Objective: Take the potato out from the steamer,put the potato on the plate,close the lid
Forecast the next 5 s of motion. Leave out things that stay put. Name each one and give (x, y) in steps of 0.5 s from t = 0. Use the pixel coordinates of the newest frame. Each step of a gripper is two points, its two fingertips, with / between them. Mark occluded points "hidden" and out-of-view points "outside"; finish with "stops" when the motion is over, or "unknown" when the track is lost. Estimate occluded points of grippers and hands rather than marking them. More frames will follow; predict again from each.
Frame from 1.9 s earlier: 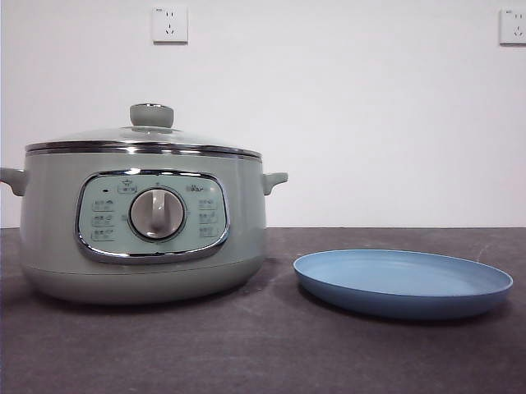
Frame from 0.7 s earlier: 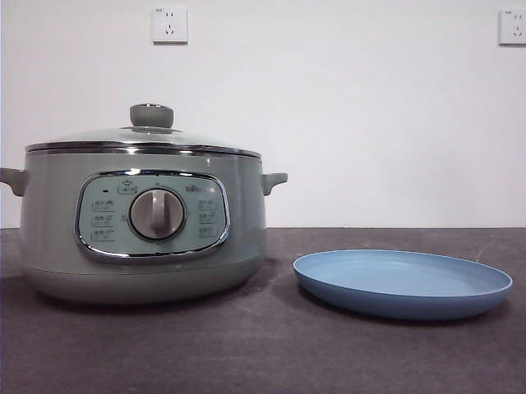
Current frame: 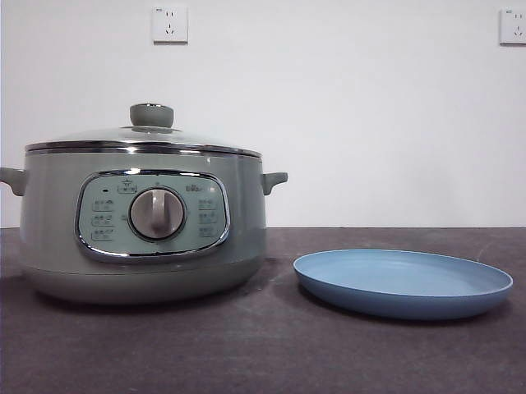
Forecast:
glass steamer lid with knob: (144, 137) (144, 137) (144, 137) (144, 137) (143, 130) (146, 8) hidden hidden hidden hidden hidden
left gripper: outside (115, 61)/(170, 37) (132, 124)/(189, 116) (135, 126)/(173, 127) (134, 119)/(171, 120) outside outside outside outside outside outside
right gripper: outside outside outside outside outside outside outside (101, 119)/(178, 139) (119, 185)/(191, 200) (139, 215)/(188, 223) outside

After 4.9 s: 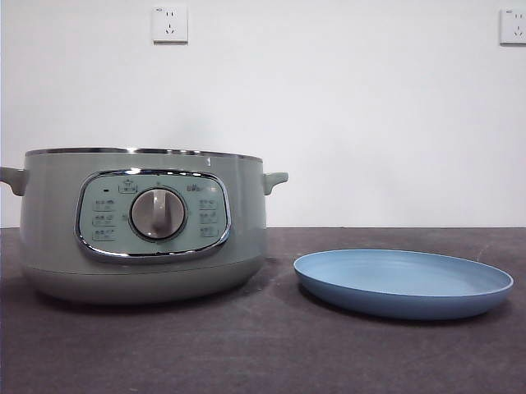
glass steamer lid with knob: hidden hidden hidden hidden hidden hidden hidden hidden hidden (132, 38) (136, 86)
right gripper: outside outside outside (380, 258)/(434, 249) (375, 258)/(429, 250) (375, 262)/(428, 254) (372, 261)/(430, 254) (366, 221)/(434, 224) (378, 100)/(441, 119) (408, 19)/(470, 48) (421, 1)/(481, 32)

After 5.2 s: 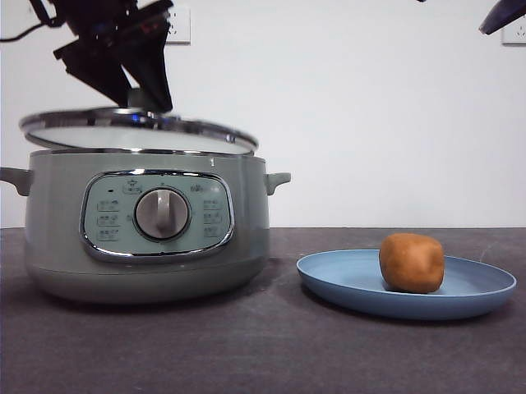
glass steamer lid with knob: (139, 126) (142, 135) stops
left gripper: (131, 111)/(168, 111) (134, 124)/(170, 124) (123, 131)/(174, 127) outside outside outside outside outside outside outside outside
right gripper: (422, 2)/(482, 33) (422, 2)/(482, 33) (422, 1)/(482, 34) (411, 0)/(470, 34) (407, 0)/(464, 25) outside outside outside outside outside outside

